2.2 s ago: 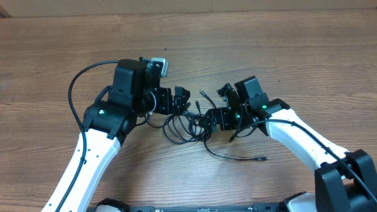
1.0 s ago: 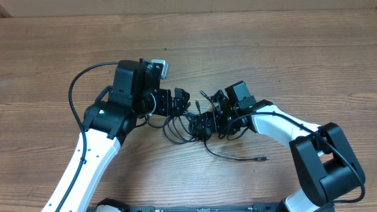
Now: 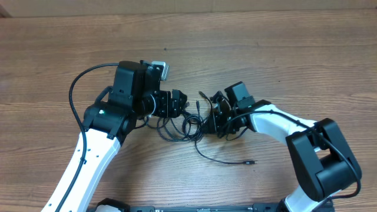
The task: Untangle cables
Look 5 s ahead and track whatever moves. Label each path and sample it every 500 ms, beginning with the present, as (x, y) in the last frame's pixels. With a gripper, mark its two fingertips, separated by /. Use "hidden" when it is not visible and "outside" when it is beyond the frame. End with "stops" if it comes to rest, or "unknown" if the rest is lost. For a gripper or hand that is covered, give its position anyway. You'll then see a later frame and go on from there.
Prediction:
tangled black cables: (186, 127) (190, 126) (193, 125) (192, 125) (192, 125) (191, 125) (190, 125) (190, 124) (190, 122) (193, 107) (197, 92)
robot's left gripper: (163, 94)/(186, 98) (180, 94)/(190, 97) (178, 93)/(195, 99) (175, 92)/(199, 100) (174, 92)/(198, 100) (173, 91)/(197, 99) (173, 91)/(197, 99) (172, 92)/(197, 99) (173, 94)/(196, 101) (174, 101)/(195, 106) (175, 101)/(195, 105)
robot's right gripper: (203, 130)/(203, 130) (204, 107)/(204, 107) (206, 105)/(207, 105) (206, 114)/(226, 109) (208, 123)/(225, 113) (203, 128)/(218, 118) (200, 131)/(211, 121) (205, 129)/(205, 129) (210, 115)/(210, 115) (212, 98)/(212, 98) (213, 89)/(213, 89)

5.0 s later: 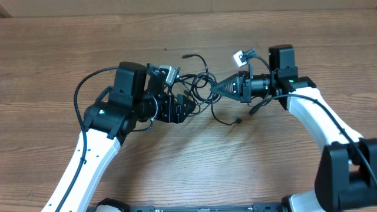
tangled black cables: (197, 92) (197, 92) (198, 92) (198, 93) (196, 96) (194, 99) (193, 103) (188, 105) (182, 107) (175, 107) (184, 108)
robot's left gripper: (175, 101)/(195, 105) (183, 96)/(201, 102) (184, 112)/(204, 117) (178, 99)/(202, 106) (177, 97)/(199, 101) (185, 95)/(203, 98) (195, 95)/(195, 95) (192, 99)/(192, 99) (185, 99)/(185, 99) (169, 98)/(169, 98) (183, 102)/(183, 102)
robot's right gripper: (213, 89)/(213, 89) (210, 91)/(210, 91) (212, 87)/(212, 87) (212, 90)/(212, 90) (211, 91)/(211, 91) (209, 93)/(209, 93) (209, 93)/(209, 93) (208, 96)/(208, 96) (208, 97)/(208, 97) (211, 96)/(211, 95) (208, 95)/(217, 89)

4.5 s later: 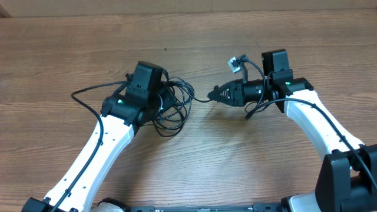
tangled black cables: (174, 107) (185, 108) (187, 109) (185, 114) (182, 117) (180, 117) (180, 116) (178, 121) stops
robot's left gripper: (169, 98)/(169, 98) (184, 102)/(184, 102) (187, 101)/(187, 101) (183, 107)/(183, 107) (180, 110)/(180, 110) (180, 109)/(180, 109) (181, 107)/(181, 107) (176, 115)/(176, 115) (175, 114)/(175, 114) (176, 110)/(176, 110) (176, 110)/(176, 110)
robot's right gripper: (210, 96)/(212, 95) (208, 95)/(217, 89) (196, 107)/(202, 97) (197, 105)/(204, 95) (197, 102)/(206, 90) (189, 109)/(196, 96) (188, 113)/(195, 101) (189, 107)/(198, 95) (188, 111)/(194, 99) (188, 113)/(195, 102) (187, 113)/(190, 108)

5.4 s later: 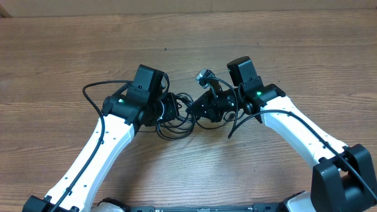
tangled black cables: (178, 117) (179, 121) (178, 124) (174, 124) (172, 124) (176, 125) (179, 124) (180, 123) (182, 124) (184, 124) (185, 124)
robot's left gripper: (176, 111)/(176, 111) (167, 122)/(167, 122) (162, 123)/(162, 123) (158, 113)/(158, 113) (173, 115)/(173, 115) (178, 117)/(178, 117) (180, 117)/(181, 117) (183, 113)/(183, 113) (182, 115)/(182, 115) (175, 118)/(175, 118) (172, 121)/(172, 121)
robot's right gripper: (189, 110)/(189, 110) (186, 113)/(186, 113) (197, 103)/(197, 103) (205, 100)/(208, 97) (198, 110)/(202, 98) (190, 119)/(193, 105) (191, 116)/(197, 102) (194, 118)/(197, 109) (196, 111)/(196, 111) (196, 109)/(196, 109) (198, 107)/(198, 107)

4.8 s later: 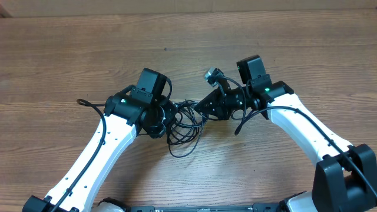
tangled black cables: (185, 124) (186, 124) (186, 122) (188, 120) (185, 124) (182, 127) (185, 124) (186, 112) (185, 112) (184, 115) (189, 115)
robot's left gripper: (173, 121)/(173, 120) (170, 125)/(170, 125) (169, 126)/(169, 126) (169, 126)/(169, 126) (165, 128)/(165, 128) (163, 121)/(164, 121) (179, 116)/(179, 116) (184, 100)/(184, 100) (190, 101)/(190, 101) (191, 98)/(191, 98) (186, 93)/(186, 93)
robot's right gripper: (198, 107)/(198, 107) (199, 106)/(199, 106) (201, 104)/(201, 104) (205, 101)/(205, 101) (219, 97)/(219, 98) (227, 90)/(236, 92) (207, 101)/(216, 92) (204, 107)/(206, 92) (203, 104)/(204, 93) (196, 109)/(196, 104) (197, 110)/(197, 110)

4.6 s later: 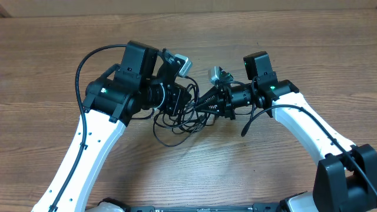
tangled black cables: (184, 116) (190, 115) (197, 114) (203, 112) (207, 110) (211, 106) (214, 101) (214, 100) (214, 100) (212, 98) (206, 88)
robot's left gripper: (190, 97)/(190, 97) (185, 92)/(185, 92) (176, 95)/(181, 97) (170, 100)/(186, 102) (186, 101)/(194, 103) (191, 98)/(199, 103) (181, 78)/(199, 93) (183, 62)/(201, 90) (193, 66)/(207, 91) (204, 81)/(204, 81) (189, 59)/(189, 59)
robot's right gripper: (196, 108)/(196, 105) (197, 110)/(197, 110) (208, 102)/(208, 102) (210, 98)/(210, 98) (210, 89)/(210, 89) (212, 88)/(212, 88) (220, 83)/(220, 83) (220, 81)/(220, 81) (220, 81)/(220, 81) (220, 81)/(220, 81) (220, 87)/(219, 73)

